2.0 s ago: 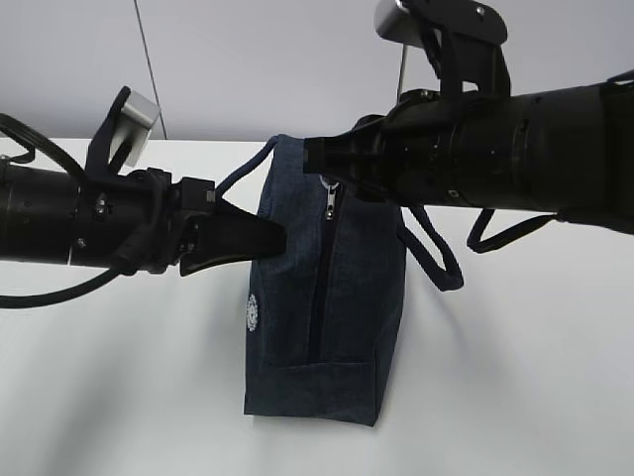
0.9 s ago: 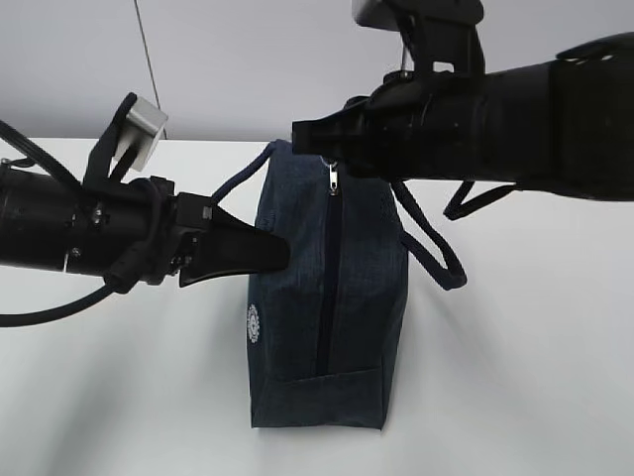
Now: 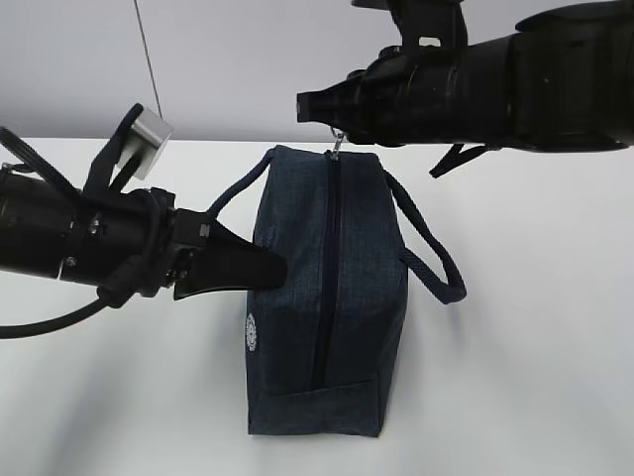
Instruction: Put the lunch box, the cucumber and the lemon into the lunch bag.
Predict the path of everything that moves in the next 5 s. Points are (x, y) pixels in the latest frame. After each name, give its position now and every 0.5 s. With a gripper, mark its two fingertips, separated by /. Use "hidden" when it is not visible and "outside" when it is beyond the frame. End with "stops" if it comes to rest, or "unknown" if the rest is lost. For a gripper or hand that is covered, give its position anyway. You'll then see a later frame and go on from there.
dark blue lunch bag: (326, 294) (326, 301) (323, 310) (318, 318) (314, 327) (314, 326) (313, 325) (310, 325) (308, 325) (304, 326) (298, 328)
robot's left gripper: (283, 279)/(283, 279) (274, 291)/(274, 291) (265, 313)/(265, 313) (261, 320)/(261, 320) (255, 314)/(262, 314) (243, 287)/(262, 286) (196, 209)/(221, 207) (112, 199)/(141, 208) (197, 190)/(224, 190) (260, 190)/(288, 192) (254, 212)/(282, 216)
robot's right gripper: (341, 113)/(341, 113) (359, 106)/(359, 106) (356, 142)/(356, 142) (353, 169)/(353, 169) (351, 169)/(351, 169) (344, 169)/(344, 169) (343, 169)/(343, 169) (339, 169)/(339, 169) (336, 169)/(336, 169) stops

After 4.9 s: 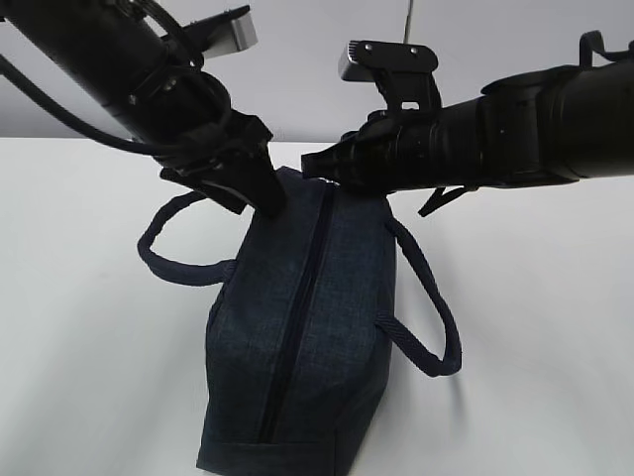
dark blue lunch bag: (300, 327) (286, 330) (251, 326) (212, 313) (190, 299) (172, 288) (158, 289) (183, 287) (248, 256) (308, 226) (296, 225)
robot's left gripper: (251, 207)/(279, 211) (263, 232)/(264, 233) (236, 227)/(236, 227) (214, 217)/(214, 217) (198, 189)/(198, 189) (186, 170)/(186, 170) (174, 172)/(174, 172) (175, 168)/(175, 168) (271, 142)/(271, 142) (322, 114)/(322, 114) (274, 129)/(274, 129)
robot's right gripper: (332, 169)/(332, 169) (329, 169)/(329, 169) (326, 169)/(326, 169) (321, 170)/(321, 170) (324, 168)/(324, 168) (316, 169)/(316, 169) (303, 166)/(314, 165) (330, 22)/(386, 24) outside outside outside

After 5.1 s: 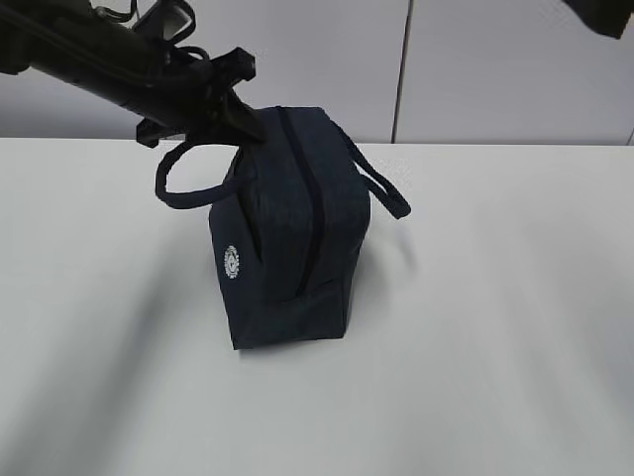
robot's left gripper: (264, 141)/(264, 140) (216, 180)/(254, 164) (120, 62)/(165, 60) outside outside outside stops

